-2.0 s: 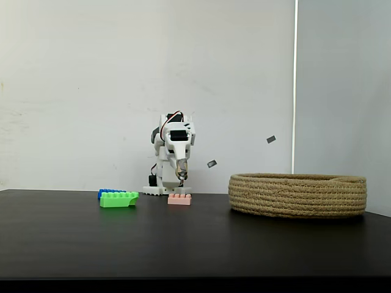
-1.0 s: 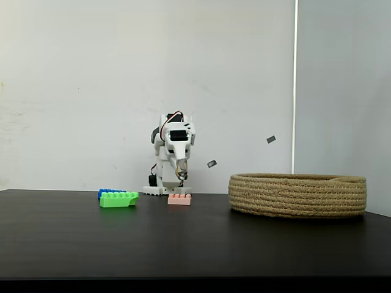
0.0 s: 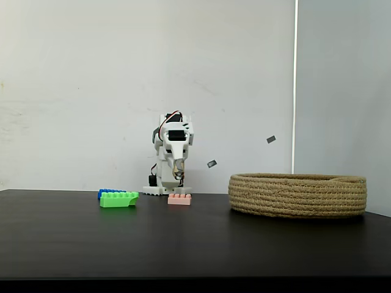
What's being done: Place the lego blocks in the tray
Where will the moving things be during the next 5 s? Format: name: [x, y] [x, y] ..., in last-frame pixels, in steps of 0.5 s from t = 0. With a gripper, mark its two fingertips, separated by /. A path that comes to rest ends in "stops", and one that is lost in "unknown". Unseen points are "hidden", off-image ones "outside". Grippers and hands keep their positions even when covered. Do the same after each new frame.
pink lego block: [180, 199] [180, 199] [180, 199] [180, 199] [180, 199] [180, 199] [201, 160] [242, 166] [269, 178] hidden hidden
gripper: [184, 180]/[184, 180] [186, 182]/[175, 184] [185, 189]/[159, 192] [184, 202]/[153, 204] [182, 209]/[156, 211] [182, 209]/[172, 209] [200, 167]/[189, 168] [266, 131]/[256, 135] [269, 144]/[245, 157] [200, 164]/[163, 167] [137, 183]/[95, 174]

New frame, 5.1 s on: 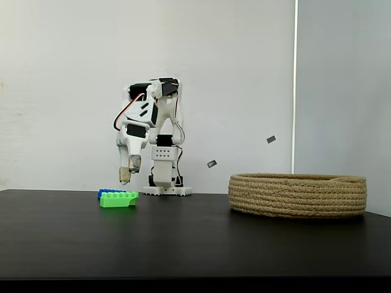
green lego block: [119, 200] [119, 200] [118, 199] [160, 160] [225, 137] [260, 159] hidden hidden hidden hidden hidden
gripper: [131, 189]/[89, 180] [116, 209]/[69, 202] [116, 219]/[105, 218] [149, 170]/[138, 169] [243, 133]/[232, 134] [262, 152]/[228, 159] [180, 159]/[141, 164] [117, 175]/[87, 175] [132, 196]/[101, 195] [125, 203]/[95, 202] [123, 205]/[93, 204]

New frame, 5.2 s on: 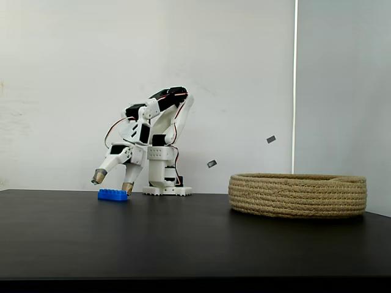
blue lego block: [112, 195] [116, 195] [134, 169] [185, 120] [225, 104] hidden hidden hidden hidden hidden hidden
gripper: [123, 206]/[94, 205] [123, 208]/[114, 207] [130, 187]/[123, 187] [204, 111]/[195, 114] [260, 115]/[250, 120] [268, 128]/[232, 143] [238, 116]/[205, 129] [182, 156]/[182, 156] [180, 186]/[180, 186] [183, 187]/[183, 187] [183, 188]/[183, 188]

